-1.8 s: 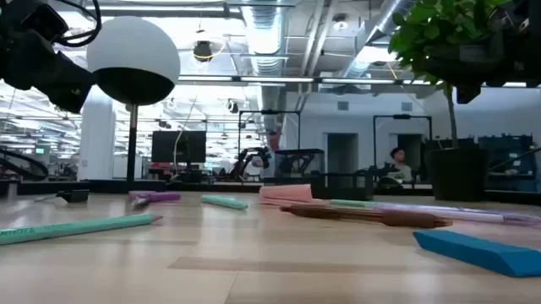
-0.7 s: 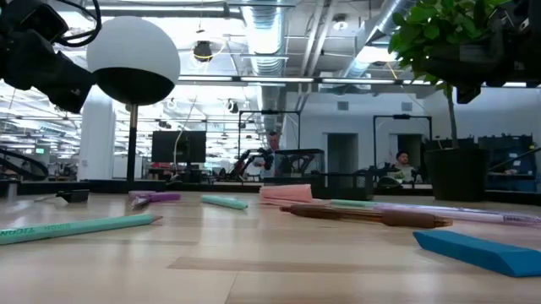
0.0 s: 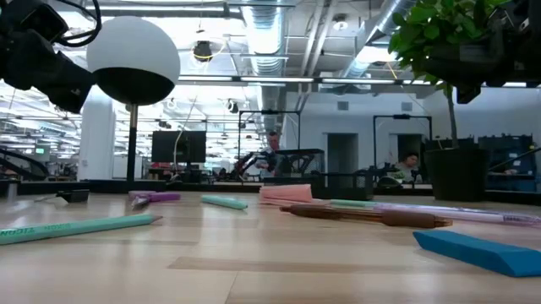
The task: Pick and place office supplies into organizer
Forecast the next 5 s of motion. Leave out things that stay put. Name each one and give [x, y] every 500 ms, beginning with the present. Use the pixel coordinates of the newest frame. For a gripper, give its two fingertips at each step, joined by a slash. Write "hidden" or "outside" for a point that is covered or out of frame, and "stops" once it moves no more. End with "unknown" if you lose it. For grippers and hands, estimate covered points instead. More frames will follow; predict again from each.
robot's left gripper: [94, 81]/[94, 81] [95, 79]/[95, 79] [90, 80]/[90, 80] [82, 78]/[82, 78] [99, 83]/[99, 83] [111, 87]/[111, 87] stops
robot's right gripper: [428, 61]/[422, 70] [428, 61]/[422, 70] [428, 61]/[422, 70] [428, 61]/[422, 71] [427, 58]/[421, 67] [415, 91]/[414, 96] [371, 81]/[374, 91] [386, 177]/[390, 180] [384, 192]/[390, 194] [384, 209]/[390, 211] [364, 191]/[371, 193]

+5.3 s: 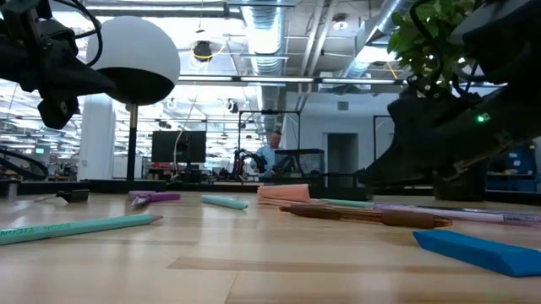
green pencil: [401, 207] [401, 207] [406, 207] [413, 208] [408, 208] [398, 208] [394, 209] [394, 209] [386, 206] [383, 181] [386, 139]
clear purple pen: [456, 215] [456, 215] [458, 215] [460, 215] [455, 215] [443, 217] [438, 218] stops
pink sticky notes: [287, 195] [286, 195] [285, 195] [285, 195] [285, 195] [285, 195] [285, 195] [285, 195] [280, 194] [277, 194] [274, 194]
robot's right gripper: [360, 188]/[366, 190] [366, 211]/[374, 212] [388, 206]/[394, 204] [429, 173]/[431, 175] [442, 215]/[445, 215] [448, 228]/[452, 228] [449, 231]/[452, 229] [455, 234]/[456, 230] [440, 228]/[441, 227] [424, 224]/[424, 224] [400, 157]/[401, 157]

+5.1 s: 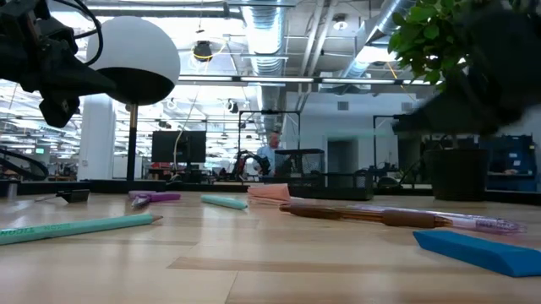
green pencil: [387, 131] [316, 49] [316, 69] [307, 106] [306, 113] [308, 127] [309, 141] [310, 155] stops
robot's left gripper: [114, 88]/[114, 88] [114, 88]/[114, 88] [114, 88]/[114, 88] [114, 92]/[114, 92] [112, 103]/[112, 103] [112, 103]/[112, 103] [112, 103]/[112, 103] [112, 103]/[112, 103] [113, 91]/[113, 91] [131, 32]/[131, 32] [149, 50]/[149, 50]
robot's right gripper: [387, 131]/[388, 132] [339, 43]/[339, 43] [333, 57]/[333, 57] [311, 90]/[312, 90] [317, 88]/[318, 88] [315, 114]/[315, 113] [311, 118]/[314, 117] [302, 112]/[305, 111] outside outside outside

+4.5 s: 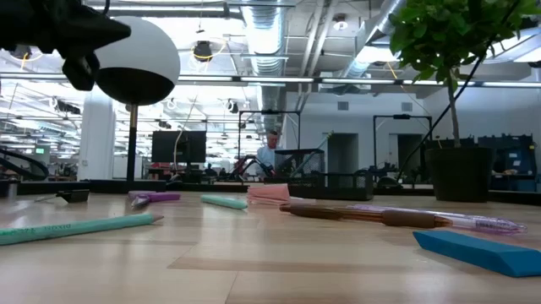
robot's left gripper: [131, 32]/[131, 32] [149, 50]/[149, 50] [172, 15]/[172, 14] [181, 34]/[180, 26] [196, 52]/[197, 42] [212, 66]/[212, 57] [208, 100]/[208, 93] [206, 133]/[205, 127] [204, 132]/[201, 126] [208, 135]/[204, 131] [226, 175]/[221, 175]
robot's right gripper: outside outside outside outside outside [436, 29]/[433, 35] [386, 107]/[384, 111] [369, 114]/[367, 119] [358, 102]/[355, 108] [344, 94]/[340, 105] [318, 112]/[318, 123]

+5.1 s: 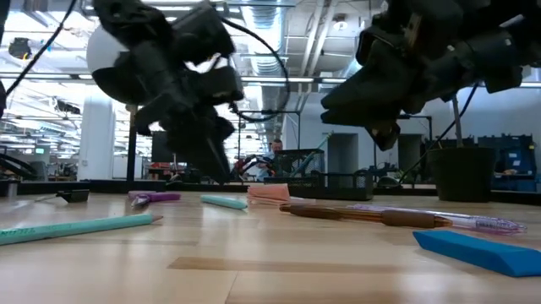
teal pen: [224, 202] [224, 202] [224, 202] [224, 202] [220, 202] [233, 204] [237, 204] [238, 204] [238, 204] [243, 204] [245, 203]
robot's left gripper: [231, 183]/[225, 183] [228, 193]/[221, 192] [224, 195]/[217, 195] [227, 194]/[218, 196] [227, 202]/[219, 204] [247, 220]/[247, 219] [258, 219]/[258, 221] [256, 219]/[257, 221] [254, 221]/[255, 221] [272, 205]/[272, 205] [281, 190]/[281, 190]
robot's right gripper: [321, 114]/[320, 126] [336, 125]/[334, 136] [337, 127]/[335, 138] [337, 127]/[335, 138] [337, 127]/[335, 138] [339, 131]/[337, 141] [343, 141]/[341, 150] [347, 148]/[345, 157] [348, 149]/[345, 158] [338, 146]/[339, 155] [374, 169]/[374, 176]

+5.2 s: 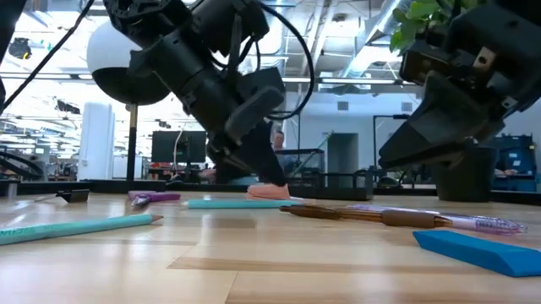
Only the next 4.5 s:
teal pen: [245, 203] [245, 203] [245, 203] [245, 203] [245, 203] [245, 203] [246, 206] [262, 208] [265, 208] [272, 208]
grey pen: [140, 203] [140, 203] [140, 203] [140, 203] [140, 203] [140, 203] [171, 209] [174, 212] [173, 213] [184, 212]
robot's left gripper: [284, 184]/[284, 184] [209, 124]/[209, 124] [192, 117]/[192, 117] [206, 132]/[210, 127] [212, 185]/[218, 188] [206, 211]/[215, 213] [229, 213]/[241, 212] [246, 218]/[261, 218] [235, 235]/[249, 238] [241, 240]/[255, 244]
robot's right gripper: [379, 164]/[378, 171] [382, 163]/[381, 170] [372, 143]/[371, 152] [375, 144]/[373, 153] [376, 146]/[374, 155] stops

